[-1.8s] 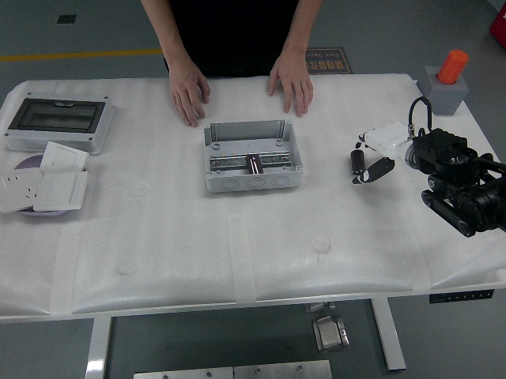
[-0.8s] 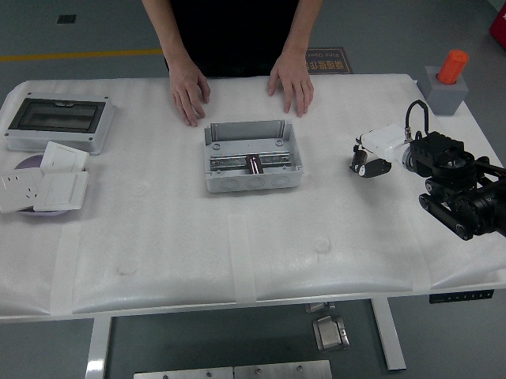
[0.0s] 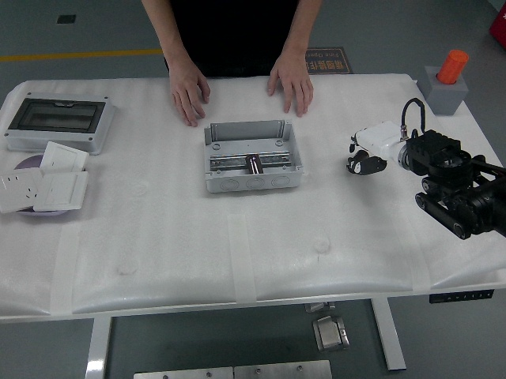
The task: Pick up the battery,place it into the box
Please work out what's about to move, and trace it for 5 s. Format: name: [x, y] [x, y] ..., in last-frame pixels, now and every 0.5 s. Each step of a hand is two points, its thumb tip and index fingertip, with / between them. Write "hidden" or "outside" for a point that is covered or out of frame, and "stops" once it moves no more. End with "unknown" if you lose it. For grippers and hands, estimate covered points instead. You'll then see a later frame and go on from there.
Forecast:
right robot hand: [347, 166]/[351, 152] [348, 167]/[353, 149] [350, 167]/[361, 147] [341, 158]/[355, 123] [349, 167]/[365, 134] [352, 176]/[369, 143] [351, 177]/[366, 142] [352, 179]/[364, 144] [356, 180]/[364, 146] stops

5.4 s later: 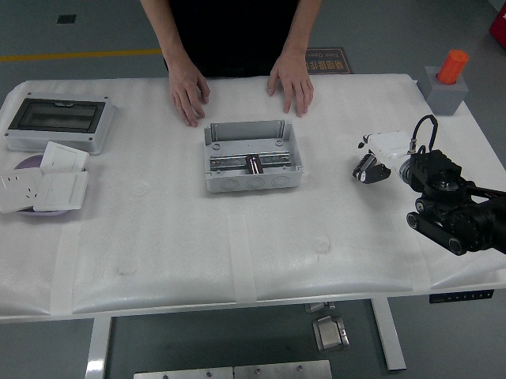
dark cylindrical battery: [364, 165] [365, 164] [363, 164] [357, 159] [331, 147] [293, 142] [270, 150] [269, 163] [269, 169] stops
right robot hand: [355, 176]/[359, 148] [356, 175]/[358, 151] [354, 175]/[357, 152] [349, 170]/[351, 146] [326, 159]/[326, 133] [288, 154]/[285, 126] [264, 157]/[262, 128] [265, 154]/[266, 119] [270, 142]/[282, 97] [294, 119]/[312, 74] [350, 89]/[377, 47]
human hand on the left: [206, 103]/[203, 117] [206, 103]/[203, 117] [206, 103]/[203, 117] [207, 103]/[203, 117] [207, 103]/[203, 117] [205, 95]/[199, 109] [147, 64]/[138, 75] [66, 35]/[54, 42] outside outside outside
human hand on the right: [270, 95]/[286, 112] [270, 95]/[286, 112] [270, 95]/[286, 112] [270, 95]/[286, 112] [270, 95]/[286, 112] [272, 94]/[286, 111] [260, 79]/[274, 90] [240, 59]/[255, 61] outside outside outside

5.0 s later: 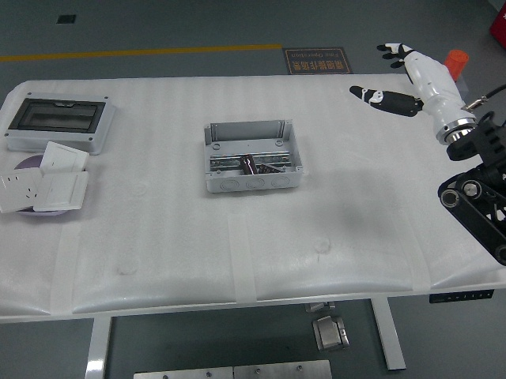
dark cylindrical battery: [270, 171] [270, 171] [277, 169] [287, 166] stops
dark cylindrical battery: [249, 166] [249, 166] [256, 164] [267, 160] stops
right robot hand: [350, 89]/[377, 47] [419, 71]/[457, 31] outside outside outside [444, 0]/[483, 0] [452, 0]/[490, 0] [473, 0]/[504, 0] [466, 0]/[499, 0] [460, 0]/[493, 0] [451, 0]/[484, 0]

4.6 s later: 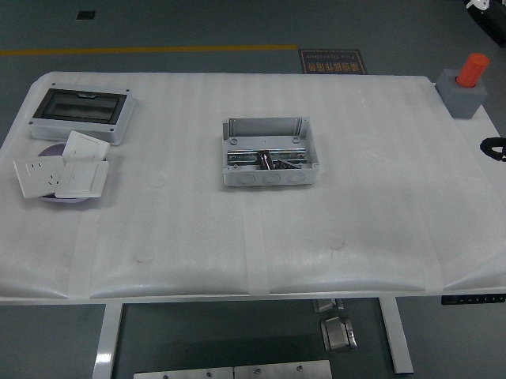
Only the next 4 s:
right robot hand: [459, 0]/[492, 0] [449, 0]/[482, 0] [436, 0]/[468, 0] [438, 0]/[469, 0] [455, 0]/[484, 0] [474, 0]/[503, 0] [478, 0]/[504, 0] [473, 0]/[500, 0] [463, 0]/[490, 0]

